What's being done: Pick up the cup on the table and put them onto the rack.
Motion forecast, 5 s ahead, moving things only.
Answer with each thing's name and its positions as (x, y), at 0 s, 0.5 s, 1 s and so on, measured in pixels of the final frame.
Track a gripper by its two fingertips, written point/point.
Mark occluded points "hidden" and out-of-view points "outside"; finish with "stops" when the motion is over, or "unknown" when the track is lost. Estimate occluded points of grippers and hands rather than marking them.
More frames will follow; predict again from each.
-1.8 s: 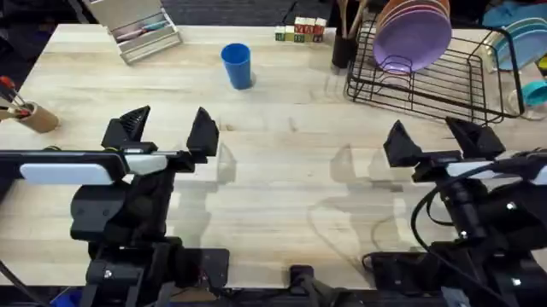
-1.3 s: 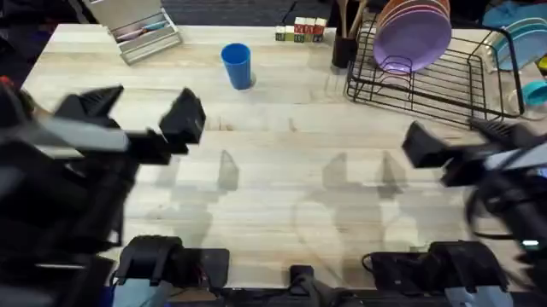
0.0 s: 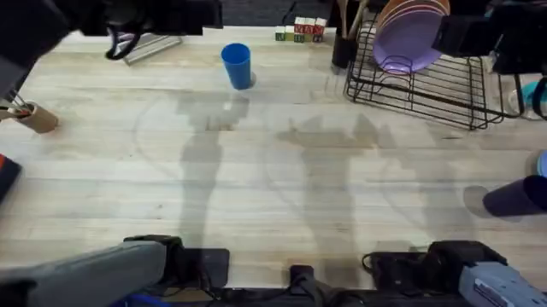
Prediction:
blue plastic cup: (238, 66) (238, 66) (238, 66) (233, 65) (262, 41) (313, 25) (360, 23) (372, 31) (369, 42) (365, 51) (365, 56)
left gripper: (158, 17)/(215, 17) (177, 32)/(228, 32) (189, 43)/(233, 44) (210, 50)/(224, 49) (244, 30)/(251, 29) (292, 13)/(299, 13) (338, 11)/(345, 13) (354, 20)/(362, 23) (354, 31)/(361, 34) (351, 41)/(358, 43) (352, 43)/(359, 46)

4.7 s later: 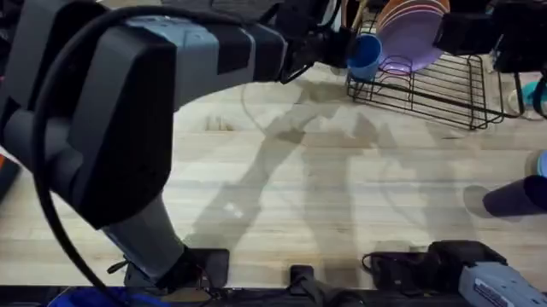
blue plastic cup: (364, 57) (366, 55) (372, 62) (369, 59) (367, 62) (367, 67) stops
left gripper: (350, 47)/(356, 49) (354, 41)/(362, 44) (359, 50)/(366, 53) (357, 47)/(363, 50) (356, 52)/(363, 55) (357, 57)/(364, 60) (356, 57)/(367, 61) (353, 56)/(368, 62) (351, 53)/(369, 59) (344, 35)/(374, 44) (318, 15)/(357, 27)

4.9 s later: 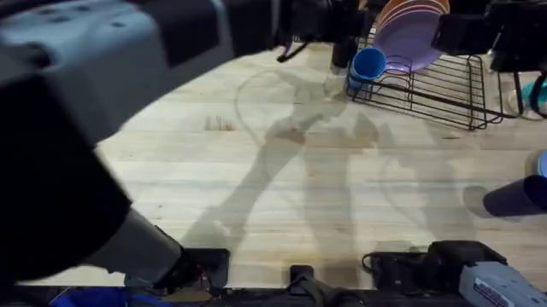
dark purple cup: (519, 197) (519, 197) (519, 197) (519, 197) (519, 197) (519, 197) (519, 197) (519, 197) (518, 194) (522, 186) (540, 149)
left gripper: (327, 17)/(363, 30) (284, 6)/(333, 17) (227, 3)/(283, 9) (182, 3)/(240, 6) (153, 2)/(211, 3) (147, 2)/(205, 3) stops
right gripper: (435, 41)/(492, 46) (439, 55)/(498, 66) (451, 91)/(516, 113) (484, 123)/(532, 158) (525, 143)/(544, 190) (511, 150)/(537, 194) (483, 153)/(526, 191) (470, 157)/(525, 190) (485, 168)/(518, 186) (504, 182)/(511, 187) outside

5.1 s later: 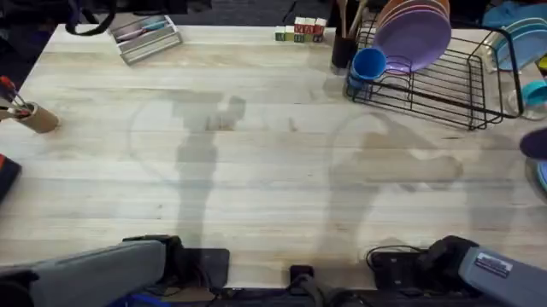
dark purple cup: (544, 142) (484, 41) (419, 23) (385, 36) (375, 45) (372, 52) (372, 53) (372, 57) (370, 63) stops
right gripper: outside (473, 14)/(479, 19) (421, 17)/(428, 21) (381, 30)/(388, 33) (367, 39)/(374, 43) (361, 47)/(368, 50) (361, 49)/(368, 52) (359, 53)/(366, 56) (353, 59)/(364, 63) (347, 57)/(366, 64) (343, 51)/(369, 58)

